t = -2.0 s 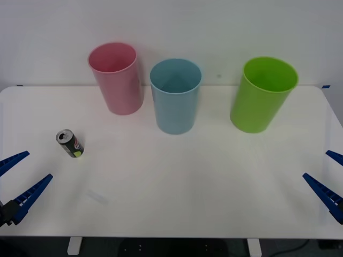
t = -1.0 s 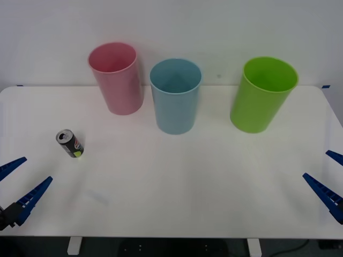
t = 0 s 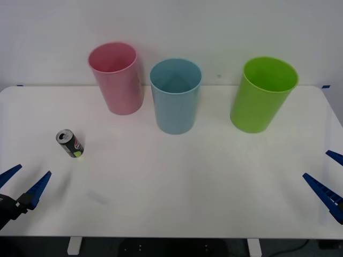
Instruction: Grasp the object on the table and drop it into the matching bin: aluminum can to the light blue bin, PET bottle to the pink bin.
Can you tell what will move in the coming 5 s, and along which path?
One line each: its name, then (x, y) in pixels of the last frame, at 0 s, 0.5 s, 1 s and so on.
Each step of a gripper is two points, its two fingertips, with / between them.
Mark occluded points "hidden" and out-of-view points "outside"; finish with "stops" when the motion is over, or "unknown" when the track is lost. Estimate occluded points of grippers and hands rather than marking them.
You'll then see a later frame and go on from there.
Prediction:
black soda can: (70, 143) (70, 143) (70, 143) (70, 143) (70, 143) (70, 143) (71, 143) (71, 142) (71, 140) (67, 131) (64, 123)
robot's left gripper: (48, 174)/(21, 167) (57, 168)/(29, 163) (65, 161)/(36, 158) (77, 153)/(48, 150) (86, 144)/(59, 142) (90, 140)/(63, 138) (84, 139)/(69, 138) (77, 139)/(75, 139) (78, 135)/(76, 135) (74, 129)/(72, 129) (73, 118)/(71, 118)

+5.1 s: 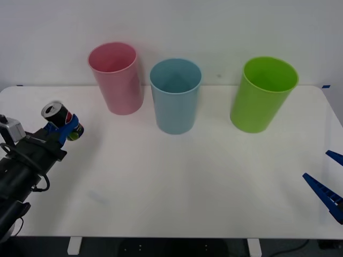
black soda can: (63, 121) (74, 97) (99, 67) (131, 47) (151, 42) (162, 41) (171, 39) (178, 40) (181, 61) hidden hidden
robot's left gripper: (73, 114)/(71, 114) (80, 90)/(78, 90) (109, 60)/(107, 60) (142, 39)/(140, 39) (162, 36)/(160, 36) (172, 38)/(170, 37) (180, 35)/(178, 34) (188, 38)/(186, 37) (194, 40)/(183, 34) (203, 43)/(176, 30) (199, 40)/(172, 29)

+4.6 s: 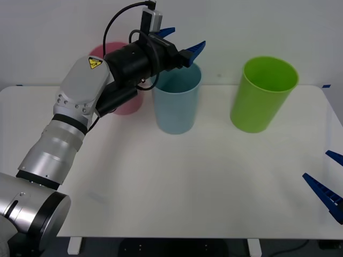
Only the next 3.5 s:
robot's left gripper: (202, 42)/(175, 30) (197, 40)/(170, 30) (175, 44)/(151, 34) (160, 58)/(138, 44) (145, 74)/(125, 57) (103, 82)/(80, 66) (67, 99)/(41, 83) (45, 121)/(15, 105)

